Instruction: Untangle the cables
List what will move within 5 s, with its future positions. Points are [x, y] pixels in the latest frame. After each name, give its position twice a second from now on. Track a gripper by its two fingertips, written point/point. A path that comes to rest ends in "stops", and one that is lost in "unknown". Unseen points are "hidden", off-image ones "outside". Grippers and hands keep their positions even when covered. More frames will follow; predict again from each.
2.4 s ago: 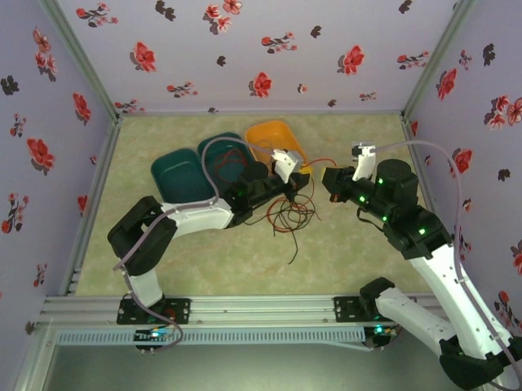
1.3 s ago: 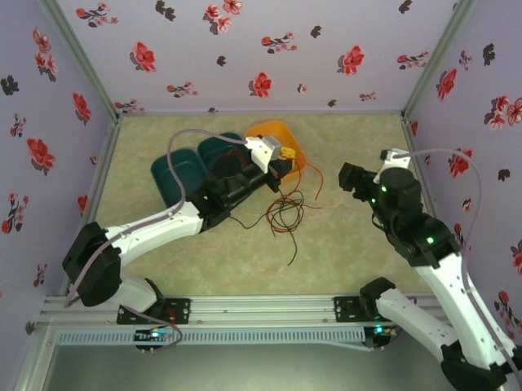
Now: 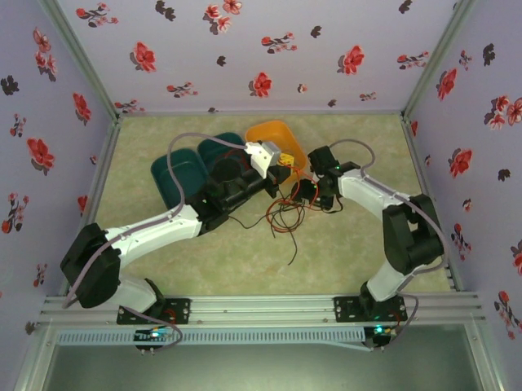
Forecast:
red cable: [297, 188] [291, 187] [277, 184] [263, 177] [251, 160] [239, 144] [230, 130] [230, 130] [233, 143] [233, 154] [232, 160]
black cable: [289, 221] [290, 222] [294, 224] [299, 223] [302, 223] [305, 222] stops
robot's left gripper: [293, 158]/[294, 159] [282, 155]/[283, 156] [260, 150]/[261, 150] [243, 146]/[244, 146] [228, 144]/[229, 145] [219, 119]/[220, 119] [213, 97]/[214, 97] [217, 104]/[217, 104] [218, 127]/[219, 127] [218, 143]/[218, 143] [213, 153]/[217, 154]
robot's right gripper: [296, 199]/[314, 204] [304, 209]/[314, 212] [310, 213]/[317, 215] [317, 213]/[323, 215] [326, 215]/[331, 217] [329, 213]/[339, 216] stops

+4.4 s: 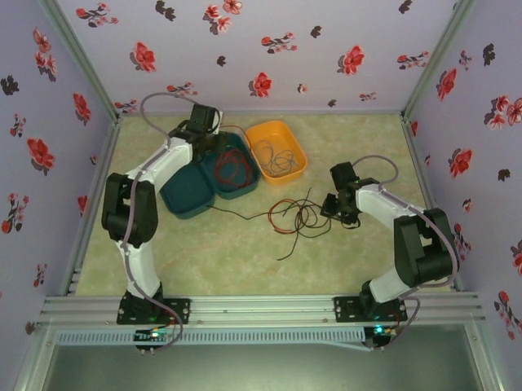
red cable: [233, 153] [232, 160] [231, 163] stops
red cable: [288, 216] [288, 216] [288, 216] [288, 216] [288, 216] [288, 216] [288, 216] [288, 216] [288, 216] [290, 218] [298, 223]
black cable: [258, 212] [258, 212] [258, 212] [258, 212] [258, 212] [258, 212] [258, 212] [258, 212] [258, 212] [260, 212] [269, 215]
robot's left gripper: [218, 142]/[219, 142] [214, 152]/[216, 152] [207, 151]/[222, 153] [202, 136]/[230, 142] [217, 148]/[247, 156] [240, 186]/[267, 191] [251, 205]/[273, 206] [259, 198]/[278, 200] [262, 200]/[272, 203] [264, 205]/[270, 206] [281, 218]/[286, 220]
robot's right gripper: [327, 214]/[339, 218] [326, 214]/[338, 218] [326, 214]/[338, 219] [326, 212]/[339, 217] [329, 202]/[347, 210] [322, 202]/[351, 210] [307, 203]/[336, 207] [311, 212]/[339, 214] [327, 216]/[355, 221] [328, 211]/[357, 217] [330, 206]/[359, 214]

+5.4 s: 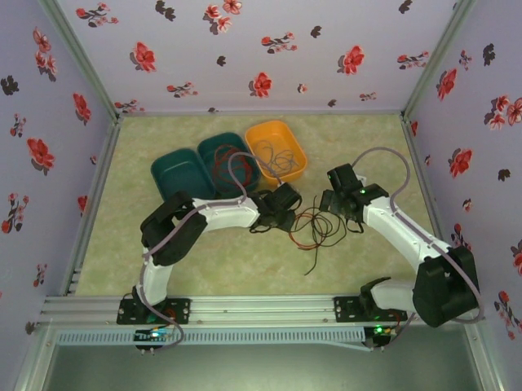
red cable: [307, 231] [306, 230] [305, 229] [304, 229] [300, 226] [295, 223] [293, 212] [293, 204] [291, 202] [283, 182] [271, 159]
robot's left gripper: [283, 218]/[289, 220] [289, 217]/[295, 220] [287, 221]/[293, 224] [287, 222]/[289, 223] [287, 221]/[287, 221] [280, 213]/[280, 213] [279, 203]/[279, 203] [281, 197]/[281, 197] [275, 183]/[275, 183] [264, 170]/[264, 170] [242, 148]/[242, 148]
robot's right gripper: [330, 204]/[360, 212] [330, 204]/[360, 212] [330, 204]/[360, 212] [330, 204]/[360, 212] [330, 205]/[359, 213] [322, 203]/[351, 211] [309, 206]/[337, 212] [304, 210]/[332, 216] [308, 218]/[336, 224] [311, 220]/[339, 227] [313, 221]/[341, 227]

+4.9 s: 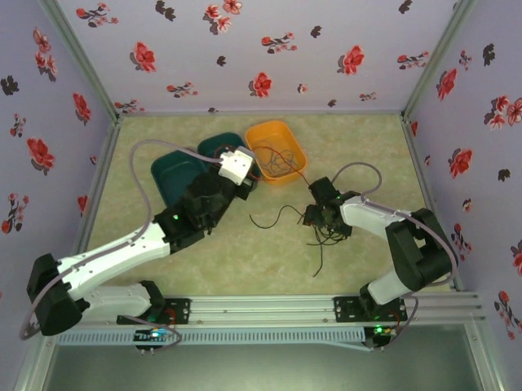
red cable: [276, 165] [251, 144] [226, 134] [222, 136] [225, 139] [233, 141] [231, 147] [229, 157] [229, 162] stops
black cable: [284, 218] [284, 218] [284, 218] [282, 229] [275, 229] stops
robot's left gripper: [248, 154]/[248, 154] [215, 126]/[215, 126] [196, 113]/[196, 113] [197, 112]/[197, 112] [204, 113]/[205, 113] [216, 115]/[216, 115] [208, 126]/[208, 126] [198, 146]/[199, 146] [204, 155]/[204, 155] [211, 157]/[217, 157] [217, 155]/[231, 155]
robot's right gripper: [313, 220]/[341, 227] [314, 220]/[341, 227] [315, 220]/[342, 227] [315, 208]/[343, 216] [315, 202]/[343, 210] [315, 201]/[343, 209] [315, 201]/[343, 209] [314, 201]/[342, 209] [314, 202]/[342, 210] [314, 202]/[342, 210] [323, 203]/[351, 211]

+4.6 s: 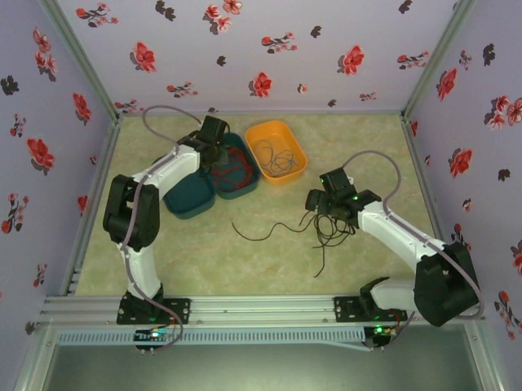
black cable: [275, 229] [275, 229] [275, 229] [275, 229] [276, 230] [279, 216] [282, 197] [255, 171] [221, 157] [215, 160] [228, 167]
robot's left gripper: [213, 157]/[219, 156] [216, 154]/[235, 153] [251, 186]/[276, 199] [272, 221]/[286, 232] [280, 231]/[283, 233] [278, 219]/[279, 219] [264, 194]/[265, 195] [243, 168]/[243, 168] [210, 148]/[211, 148] [203, 151]/[204, 151] [211, 162]/[212, 163]
robot's right gripper: [315, 202]/[343, 209] [325, 204]/[353, 212] [326, 215]/[350, 222] [317, 218]/[337, 224] [315, 219]/[334, 225] [316, 221]/[334, 227] [321, 222]/[335, 227] [323, 222]/[335, 227] [320, 221]/[335, 227] [312, 205]/[333, 211] [273, 187]/[299, 173]

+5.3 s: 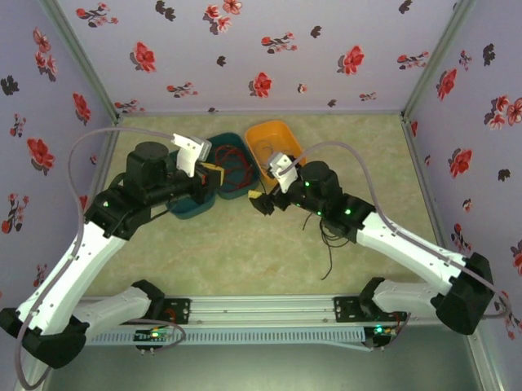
black cable: [237, 172] [236, 177] [235, 182] [214, 177] [189, 171] [184, 171] [184, 173] [186, 177] [188, 180] stops
robot's left gripper: [222, 170]/[223, 171] [229, 176]/[230, 177] [231, 174]/[232, 175] [218, 168]/[219, 168] [188, 161]/[189, 161] [175, 161]/[176, 161] [180, 157]/[181, 156] [189, 155]/[189, 154] [192, 162]/[193, 161] [196, 172]/[197, 171] [196, 184]/[203, 177]
robot's right gripper: [252, 191]/[274, 166] [246, 170]/[250, 164] [241, 159]/[242, 158] [220, 161]/[226, 159] [216, 167]/[232, 161] [235, 174]/[256, 168] [251, 176]/[275, 170] [261, 179]/[286, 173] [262, 180]/[287, 174] stops

